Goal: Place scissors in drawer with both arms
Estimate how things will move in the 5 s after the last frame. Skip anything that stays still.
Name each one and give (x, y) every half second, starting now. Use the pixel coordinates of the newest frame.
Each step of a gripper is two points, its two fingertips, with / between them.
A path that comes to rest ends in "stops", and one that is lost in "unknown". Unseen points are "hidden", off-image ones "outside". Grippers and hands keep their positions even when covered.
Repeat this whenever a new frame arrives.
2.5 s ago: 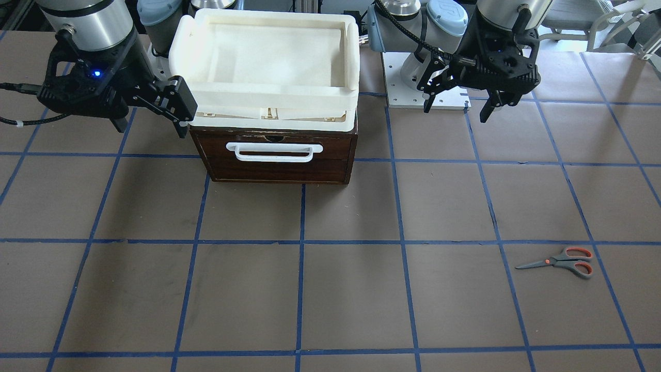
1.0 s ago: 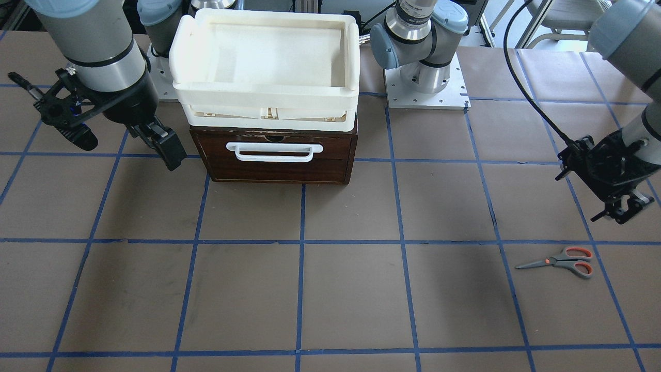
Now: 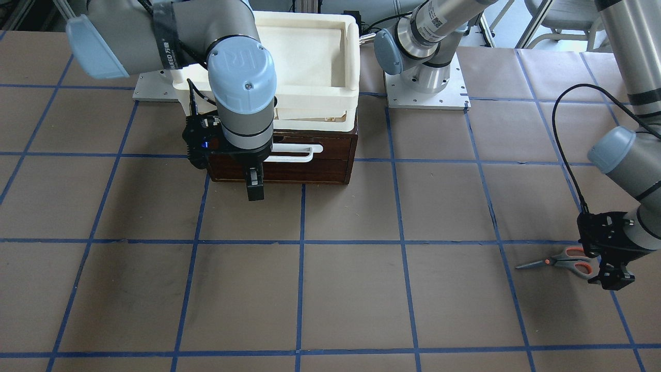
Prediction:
grey scissors with orange handles: (562, 262) (562, 262) (562, 262) (562, 262) (562, 262) (562, 262) (564, 262) (569, 261) (574, 260) (586, 260) (569, 278)
wooden drawer with white handle: (276, 128) (276, 128) (276, 128) (276, 128) (276, 128) (276, 128) (276, 129) (276, 130) (276, 131) (275, 137) (275, 141)
robot's left gripper: (557, 264)/(553, 229) (552, 260)/(548, 227) (542, 254)/(539, 222) (538, 256)/(536, 224) (536, 255)/(533, 224) (533, 255)/(530, 224) (530, 254)/(527, 227) (528, 250)/(527, 233) (532, 249)/(531, 236) (542, 249)/(541, 237) (542, 240)/(541, 230)
robot's right gripper: (250, 179)/(246, 138) (268, 181)/(266, 141) (269, 180)/(268, 140) (268, 177)/(267, 138) (267, 173)/(266, 135) (271, 175)/(270, 136) (273, 175)/(272, 137) (273, 176)/(272, 138) (275, 185)/(270, 147) (277, 198)/(270, 160) (277, 205)/(269, 167)

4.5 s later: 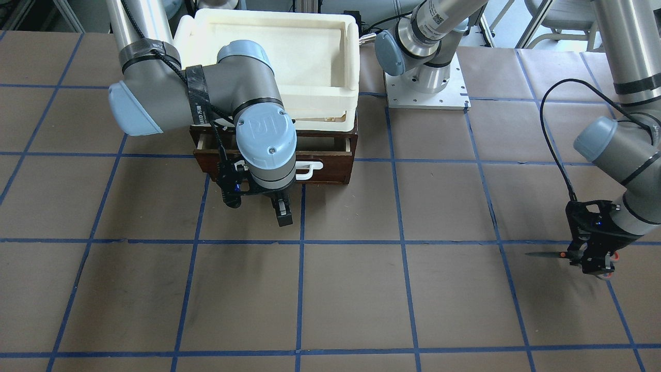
grey scissors with orange handles: (587, 260) (568, 279) (550, 297) (550, 297) (550, 297) (550, 297) (550, 297) (550, 297) (556, 291) (563, 286) (545, 257)
wooden drawer with white handle: (275, 137) (275, 142) (275, 146) (275, 151) (275, 155) (275, 156) (274, 160) (274, 165) (274, 169) (274, 172) (273, 176)
robot's left gripper: (542, 249)/(541, 237) (541, 239)/(541, 230) (535, 223)/(535, 223) (538, 246)/(539, 234) (535, 285)/(541, 253) (520, 289)/(527, 257) (515, 286)/(521, 257) (513, 282)/(518, 262) (516, 278)/(518, 267) (524, 275)/(527, 264) (520, 253)/(522, 240)
robot's right gripper: (277, 198)/(270, 161) (276, 205)/(269, 168) (277, 219)/(270, 181) (279, 228)/(272, 189) (278, 229)/(271, 191) (278, 229)/(270, 191) (278, 232)/(270, 193) (277, 242)/(270, 202) (275, 247)/(267, 207) (276, 253)/(268, 213) (277, 259)/(268, 219)

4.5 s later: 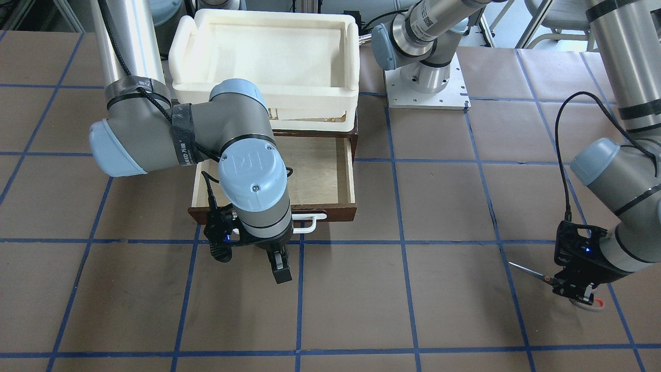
grey scissors with orange handles: (563, 285) (544, 256) (525, 226) (498, 198) (459, 171) (396, 151) (360, 160) (324, 168) (306, 173) (301, 174) (297, 176)
robot's left gripper: (525, 275)/(527, 263) (519, 251)/(521, 238) (496, 221)/(498, 207) (469, 192)/(469, 177) (449, 178)/(448, 163) (389, 155)/(388, 140) (349, 155)/(348, 140) (311, 168)/(311, 154) (293, 167)/(294, 153) (288, 167)/(289, 153) (286, 168)/(287, 154)
robot's right gripper: (276, 254)/(269, 214) (277, 259)/(268, 219) (270, 262)/(261, 222) (268, 261)/(259, 220) (262, 243)/(248, 202) (229, 232)/(197, 197) (188, 210)/(139, 189) (177, 185)/(121, 177) (168, 174)/(110, 168) (166, 163)/(108, 156) (168, 160)/(109, 154)

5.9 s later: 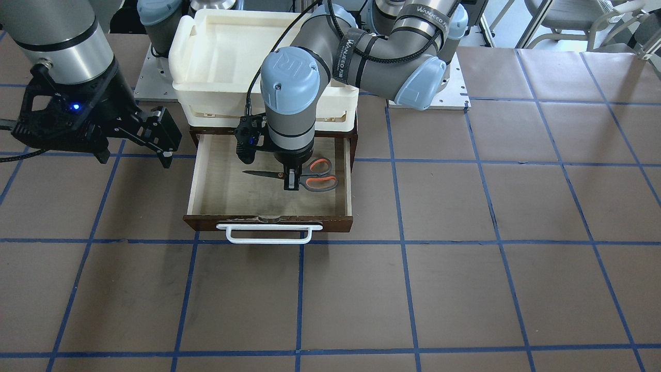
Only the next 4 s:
robot's left gripper: (289, 166)/(289, 153) (285, 167)/(285, 153) (281, 177)/(282, 140) (314, 160)/(310, 119) (394, 139)/(366, 99) (458, 138)/(411, 118) (461, 127)/(412, 117) (458, 119)/(411, 114) (459, 118)/(412, 112)

